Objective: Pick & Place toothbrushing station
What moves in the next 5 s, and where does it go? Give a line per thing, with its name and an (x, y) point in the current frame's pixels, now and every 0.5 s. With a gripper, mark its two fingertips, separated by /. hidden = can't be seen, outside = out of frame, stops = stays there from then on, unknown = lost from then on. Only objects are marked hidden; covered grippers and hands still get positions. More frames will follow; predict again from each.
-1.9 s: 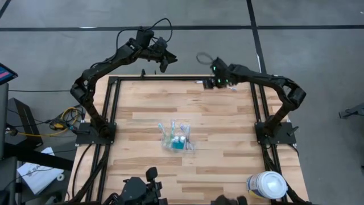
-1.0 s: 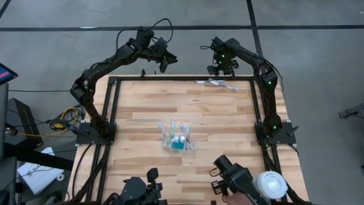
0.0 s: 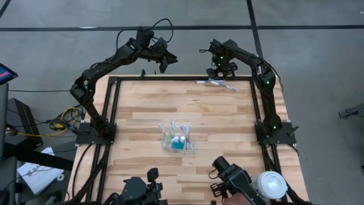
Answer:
robot's right gripper: (216, 79)/(223, 78) (215, 86)/(222, 83) (224, 102)/(231, 98) (231, 100)/(239, 98) (228, 113)/(233, 112) (226, 105)/(232, 106) (225, 94)/(230, 97) (227, 84)/(229, 85) (223, 78)/(223, 78) (217, 76)/(217, 76) (218, 79)/(218, 79)

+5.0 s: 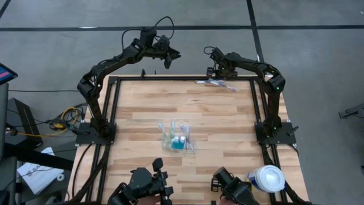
wrapped white and purple toothbrush: (222, 85) (220, 91) (212, 101) stops
wrapped white and purple toothbrush: (209, 82) (207, 87) (196, 95) stops
robot's left gripper: (180, 54)/(181, 56) (180, 54)/(181, 57) (179, 62)/(180, 65) (180, 59)/(180, 61) (178, 53)/(178, 56) (177, 53)/(178, 56) (176, 62)/(177, 64) (176, 62)/(177, 65) (177, 61)/(178, 64) (177, 57)/(178, 60) (177, 57)/(178, 60)
robot's right gripper: (218, 79)/(218, 79) (216, 89)/(216, 89) (204, 103)/(204, 103) (194, 104)/(195, 104) (214, 101)/(219, 97) (220, 109)/(224, 105) (219, 106)/(223, 103) (224, 113)/(226, 110) (222, 113)/(222, 112) (219, 109)/(221, 107) (218, 113)/(221, 108)

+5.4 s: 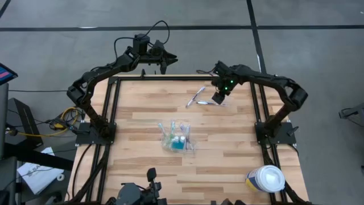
wrapped white and purple toothbrush: (210, 103) (210, 103) (210, 104) (217, 97) (213, 89) (200, 80) (192, 77) (186, 77) (180, 77) (180, 71) (179, 58)
robot's left gripper: (177, 57)/(178, 60) (177, 57)/(178, 60) (177, 59)/(178, 62) (180, 63)/(181, 65) (182, 61)/(183, 63) (182, 63)/(182, 65) (178, 66)/(178, 68) (179, 71)/(178, 72) (184, 79)/(183, 80) (184, 75)/(184, 75) (182, 67)/(182, 67)
robot's right gripper: (215, 100)/(218, 97) (220, 105)/(223, 101) (221, 106)/(221, 105) (228, 102)/(228, 102) (228, 70)/(228, 70) (213, 70)/(213, 70) (204, 68)/(204, 68) (195, 64)/(195, 64) (193, 62)/(193, 62) (193, 60)/(193, 60) (202, 56)/(203, 51)

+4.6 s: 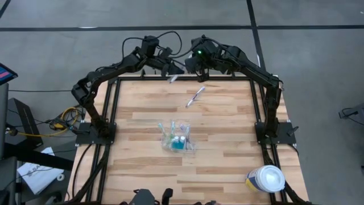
wrapped white and purple toothbrush: (180, 69) (179, 56) (172, 42) (172, 42) (172, 43) (173, 47) (173, 49) (179, 45) (205, 55) (222, 88) (213, 114)
robot's left gripper: (184, 74)/(184, 74) (180, 63)/(180, 63) (177, 47)/(177, 47) (175, 44)/(174, 44) (177, 49)/(177, 49) (180, 56)/(179, 56) (179, 57)/(178, 58) (177, 59)/(175, 60) (159, 33)/(157, 36) (158, 37)/(158, 39) (163, 44)/(162, 45)
robot's right gripper: (193, 58)/(193, 58) (208, 54)/(209, 47) (188, 32)/(191, 25) (174, 35)/(174, 29) (173, 34)/(172, 29) (173, 38)/(172, 34) (173, 40)/(172, 38) (175, 38)/(175, 38) (206, 34)/(206, 34) (227, 82)/(227, 82) (206, 106)/(206, 106)

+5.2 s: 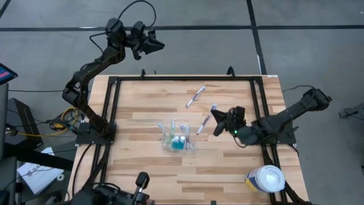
wrapped white and purple toothbrush: (206, 120) (202, 126) (198, 133) (195, 138) stops
robot's left gripper: (165, 46)/(163, 48) (169, 49)/(167, 51) (169, 49)/(168, 51) (170, 50)/(169, 51) (169, 50)/(168, 52) (170, 51)/(169, 52) (170, 52)/(169, 53) (177, 60)/(176, 61) (177, 74)/(178, 76) (181, 85)/(183, 87) (184, 101)/(187, 103)
robot's right gripper: (212, 109)/(212, 109) (213, 115)/(213, 115) (202, 124)/(202, 124) (199, 130)/(199, 130) (195, 132)/(196, 132) (189, 139)/(193, 137) (192, 153)/(196, 150) (191, 121)/(194, 118) (196, 74)/(198, 71) (203, 54)/(206, 50) (204, 54)/(206, 50)

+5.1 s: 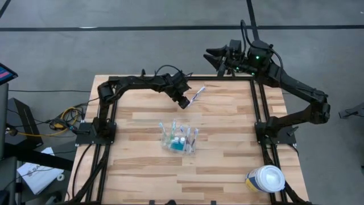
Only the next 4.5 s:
robot's left gripper: (185, 102)/(187, 104) (186, 102)/(189, 104) (186, 100)/(189, 102) (188, 104)/(190, 106) (187, 107)/(190, 108) (186, 106)/(188, 107) (188, 108)/(188, 108) (190, 98)/(190, 98) (188, 106)/(189, 106) (188, 110)/(192, 113)

